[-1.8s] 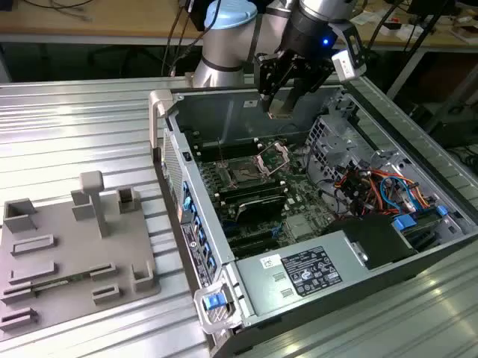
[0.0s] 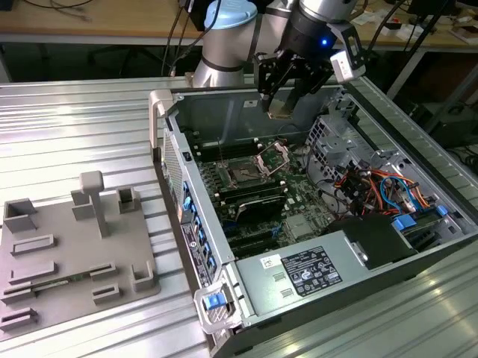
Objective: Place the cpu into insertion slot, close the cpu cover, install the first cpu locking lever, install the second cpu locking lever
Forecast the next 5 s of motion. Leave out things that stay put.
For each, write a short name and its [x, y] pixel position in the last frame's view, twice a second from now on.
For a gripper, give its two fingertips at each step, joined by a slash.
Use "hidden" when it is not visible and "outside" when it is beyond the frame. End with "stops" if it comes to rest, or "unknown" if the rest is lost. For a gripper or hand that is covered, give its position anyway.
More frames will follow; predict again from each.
square cpu chip: [279, 110] [278, 111] [275, 112] [274, 113] [273, 114] [272, 116] [272, 118] stops
gripper: [288, 106]/[266, 107] [288, 107]/[266, 107] [284, 107]/[262, 108] [284, 109]/[261, 108] [284, 111]/[261, 109] [285, 114]/[261, 110] [285, 117]/[262, 111] [285, 119]/[262, 112] stops

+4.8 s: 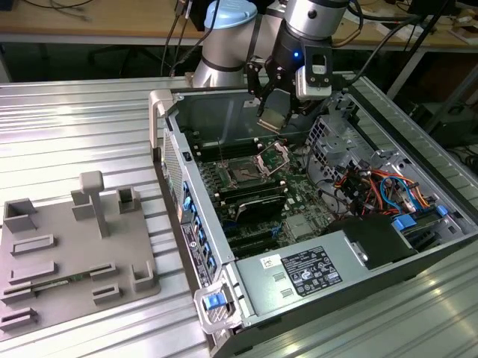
gripper: [285, 121]/[262, 113] [285, 121]/[262, 113] [284, 123]/[263, 114] [284, 125]/[263, 115] [284, 126]/[263, 116] [283, 128]/[263, 117] stops

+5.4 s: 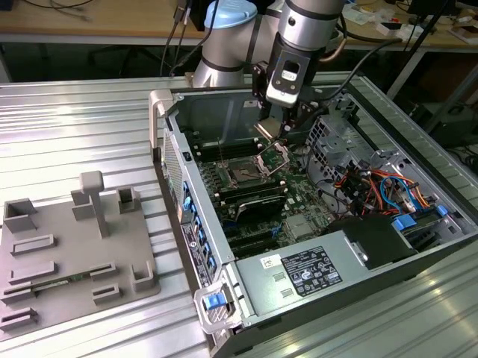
square cpu chip: [269, 128] [269, 129] [269, 129] [269, 129] [269, 129] [268, 131] [267, 133] [266, 136] stops
gripper: [282, 132]/[266, 118] [282, 133]/[266, 119] [282, 134]/[266, 119] [282, 134]/[266, 119] [282, 134]/[266, 119] [281, 135]/[266, 121] [280, 139]/[266, 124] [277, 143]/[264, 127] stops

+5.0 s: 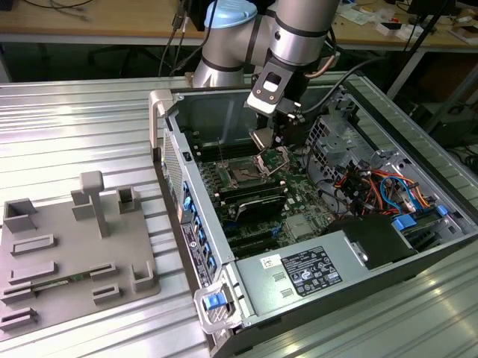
square cpu chip: [264, 138] [264, 139] [262, 141] [260, 144] [259, 144] [259, 145] [259, 145] [257, 147] [254, 149] [251, 152] [249, 154]
gripper: [275, 143]/[263, 128] [275, 144]/[263, 128] [274, 147]/[263, 131] [271, 149]/[260, 133] [270, 150]/[260, 134] [270, 150]/[260, 134] [270, 150]/[259, 134] [269, 152]/[259, 136] [267, 155]/[257, 139] [263, 158]/[253, 142] [260, 161]/[250, 145]

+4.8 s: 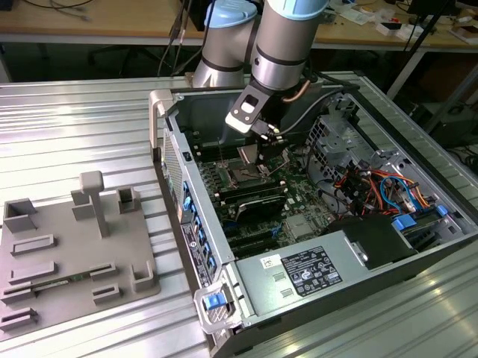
square cpu chip: [249, 154] [248, 155] [248, 155] [248, 155] [248, 156] [248, 157] [248, 158] [246, 162] [245, 164] stops
gripper: [261, 160]/[251, 144] [259, 161]/[250, 145] [259, 161]/[250, 145] [259, 161]/[250, 145] [260, 162]/[250, 146] [260, 163]/[250, 147] [259, 164]/[250, 148] [257, 166]/[248, 151] [255, 170]/[246, 155] stops

